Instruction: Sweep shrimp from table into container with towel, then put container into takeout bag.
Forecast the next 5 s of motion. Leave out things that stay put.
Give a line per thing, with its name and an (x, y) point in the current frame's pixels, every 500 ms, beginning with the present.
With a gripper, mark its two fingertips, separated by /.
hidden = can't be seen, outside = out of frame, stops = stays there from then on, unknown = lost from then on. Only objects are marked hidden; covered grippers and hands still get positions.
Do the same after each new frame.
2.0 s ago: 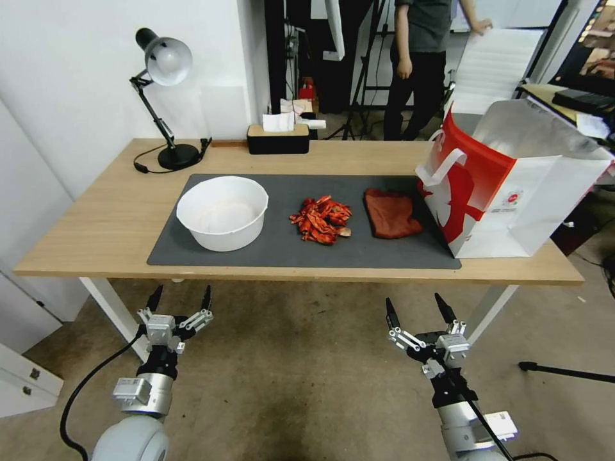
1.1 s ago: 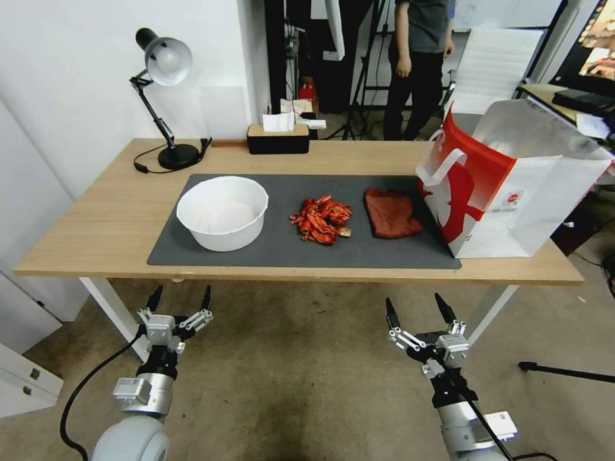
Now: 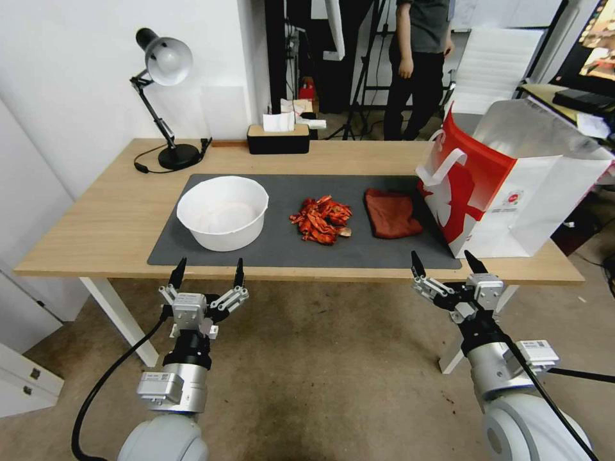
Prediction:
white plastic container: (222, 213) (222, 213) (222, 213) (222, 213) (222, 213) (222, 213) (222, 213) (222, 213) (224, 212) (235, 222) (244, 292)
robot's left gripper: (186, 260)/(239, 261) (189, 255)/(238, 260) (208, 192)/(245, 219) (204, 209)/(211, 255) (204, 208)/(197, 251) (214, 211)/(199, 251) (217, 215)/(197, 250) (209, 234)/(197, 250) (207, 244)/(206, 245) (210, 243)/(210, 243) (202, 328)/(202, 328)
robot's right gripper: (466, 252)/(415, 253) (459, 257)/(409, 259) (460, 256)/(410, 259) (448, 252)/(401, 256) (449, 254)/(401, 258) (453, 256)/(404, 260) (456, 259)/(407, 262) (456, 260)/(407, 263) (456, 262)/(407, 264) (457, 267)/(408, 268) (456, 268)/(407, 271)

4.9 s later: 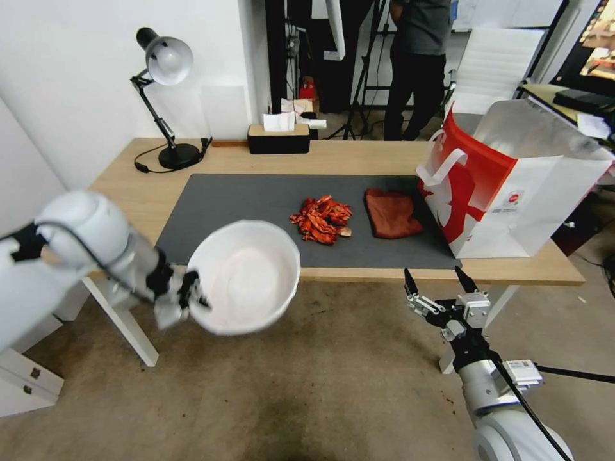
white plastic container: (243, 278) (248, 344) (249, 328) (259, 323) (265, 319) (266, 318) (265, 319) (264, 320) (269, 317) (280, 314) (297, 313)
reddish-brown towel: (392, 213) (392, 213) (392, 213) (392, 213) (392, 213) (392, 213) (392, 213) (391, 211) (385, 200) (375, 192) (365, 200)
robot's left gripper: (210, 303)/(209, 303) (209, 361)/(209, 361) (214, 351)/(214, 351) (225, 339)/(225, 340) (231, 338)/(231, 338) (232, 337)/(232, 337) (231, 337)/(231, 337) (230, 339)/(230, 339) (235, 337)/(235, 337) (251, 330)/(251, 330) (266, 324)/(266, 324)
robot's right gripper: (457, 268)/(408, 270) (453, 269)/(404, 271) (444, 255)/(395, 261) (428, 249)/(383, 253) (410, 222)/(373, 221) (410, 203)/(372, 202) (415, 214)/(378, 212) (404, 219)/(382, 217) (387, 200)/(385, 200) (375, 193)/(373, 194) (367, 206)/(365, 207)

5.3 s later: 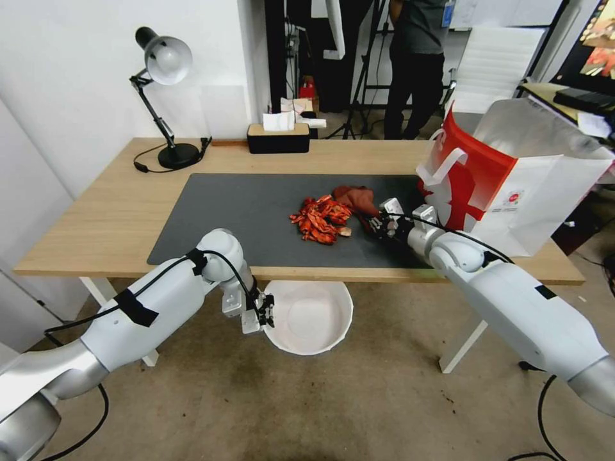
white plastic container: (307, 312) (305, 311) (304, 309) (305, 310) (304, 308) (301, 307) (299, 307) stops
reddish-brown towel: (358, 205) (351, 216) (344, 227) (340, 234) (337, 242) (335, 250) (333, 257) (331, 264) (328, 271) (324, 281) (329, 266)
pile of red shrimp: (320, 220) (316, 226) (311, 232) (307, 238) (304, 244) (300, 251) (296, 257) (294, 264) (292, 272) (292, 285) (293, 289)
robot's left gripper: (271, 324)/(271, 324) (270, 323)/(270, 323) (269, 321)/(269, 321) (268, 322)/(268, 322) (268, 321)/(268, 321) (264, 320)/(264, 320) (264, 319)/(263, 319) stops
robot's right gripper: (365, 215)/(363, 216) (360, 228)/(359, 229) (353, 240)/(352, 242) (349, 251)/(348, 252) (347, 258)/(346, 260) (344, 266)/(342, 268) (345, 273)/(344, 274) (341, 278)/(340, 280) (340, 285)/(339, 287) (337, 294)/(335, 296) (335, 291)/(334, 293)

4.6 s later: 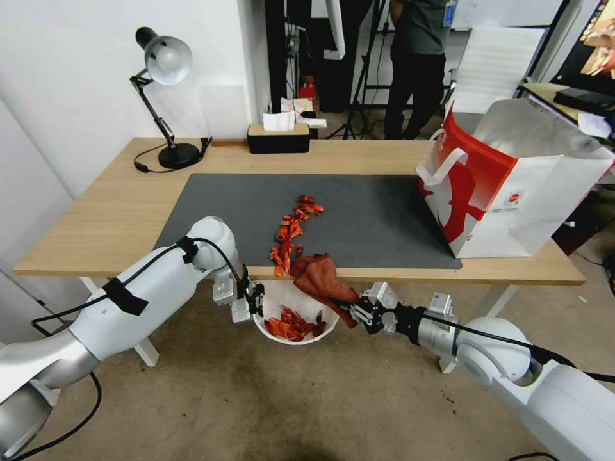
white plastic container: (296, 303) (299, 303) (300, 303) (296, 305) (284, 303) (282, 302) stops
reddish-brown towel: (323, 283) (331, 262) (339, 237) (346, 200) (342, 176) (329, 185) (316, 194) (304, 204) (295, 217) (293, 227) (293, 236)
pile of red shrimp: (292, 288) (294, 289) (295, 290) (292, 292) (285, 290) (284, 289) (283, 288) (283, 287) (282, 288) (282, 291) (282, 295)
robot's left gripper: (260, 314)/(260, 314) (262, 316)/(262, 316) (265, 315)/(265, 315) (259, 318)/(259, 318) (248, 317)/(248, 317) (249, 318)/(249, 318) (245, 315)/(245, 315) (241, 313)/(241, 313) (246, 312)/(245, 312) stops
robot's right gripper: (334, 296)/(333, 297) (338, 285)/(337, 287) (351, 247)/(350, 248) (354, 203)/(352, 204) (344, 179)/(342, 180) (334, 193)/(332, 194) (319, 206)/(318, 207) (312, 212)/(311, 213) (306, 227)/(305, 229) (305, 240)/(304, 241) (306, 244)/(305, 246)

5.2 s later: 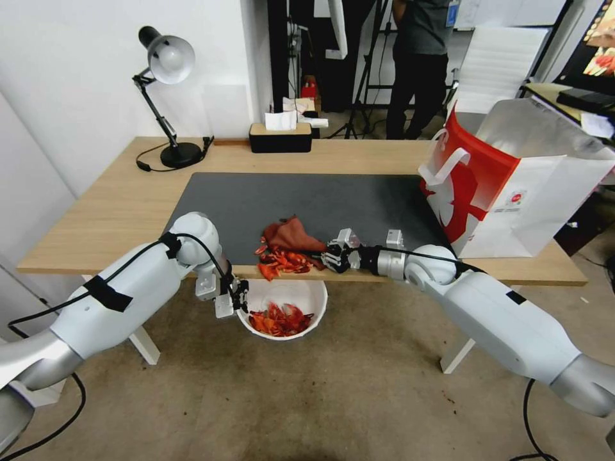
white plastic container: (281, 298) (280, 298) (279, 299) (280, 298) (278, 299) (272, 301) (261, 302) (258, 301) (258, 300) (258, 302) (260, 310)
reddish-brown towel: (293, 239) (292, 248) (290, 260) (287, 269) (297, 225) (300, 201) (283, 210) (262, 234) (261, 257) (260, 270) (288, 198)
pile of red shrimp: (283, 298) (281, 303) (277, 316) (279, 316) (277, 317) (271, 319) (261, 320) (258, 319) (258, 318) (258, 321) (260, 329)
robot's left gripper: (245, 309)/(245, 309) (244, 308)/(244, 308) (243, 308)/(243, 308) (244, 309)/(244, 309) (242, 311)/(242, 311) (234, 315)/(234, 315) (227, 316)/(227, 316) (222, 316)/(222, 316) (222, 314)/(222, 314) (223, 317)/(223, 317) (225, 322)/(225, 322)
robot's right gripper: (306, 248)/(305, 250) (305, 255)/(304, 257) (305, 267)/(304, 269) (302, 277)/(301, 279) (307, 221)/(306, 223) (311, 205)/(310, 206) (295, 217)/(294, 219) (274, 245)/(273, 246) (276, 266)/(275, 268) (275, 277)/(274, 279) (284, 209)/(283, 210)

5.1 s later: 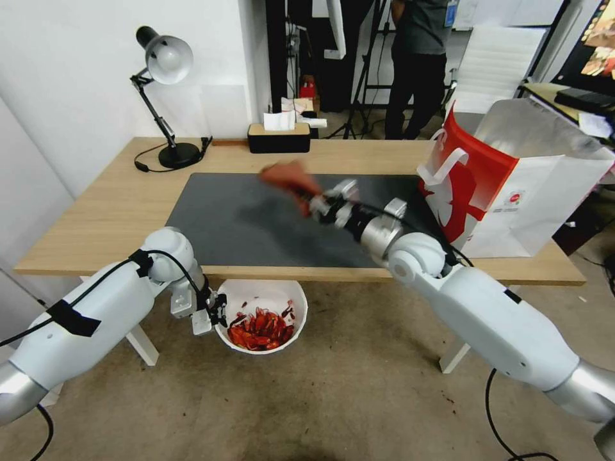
white plastic container: (260, 311) (259, 314) (257, 319) (258, 319) (253, 323) (254, 330) (255, 335) (255, 337) (255, 348) (246, 319) (229, 264)
reddish-brown towel: (293, 183) (364, 183) (392, 211) (397, 220) stops
pile of red shrimp: (260, 330) (259, 334) (257, 339) (258, 339) (253, 344) (254, 351) (255, 356) (255, 358) (257, 370) (255, 343) (242, 287)
robot's left gripper: (224, 324)/(224, 324) (222, 330)/(221, 330) (220, 333)/(219, 333) (221, 334)/(221, 334) (216, 338)/(216, 338) (216, 348)/(216, 349) (217, 349)/(217, 349) (216, 350)/(216, 350) (213, 363)/(213, 363) (206, 336)/(205, 336) (198, 296)/(198, 296)
robot's right gripper: (305, 183)/(304, 184) (383, 192)/(378, 192) (405, 201)/(380, 204) (417, 206)/(378, 210) (427, 191)/(385, 196) (460, 234)/(415, 233) (463, 272)/(418, 270) (460, 281)/(414, 280) (451, 283)/(406, 282) (446, 282)/(401, 282) (445, 278)/(399, 280)

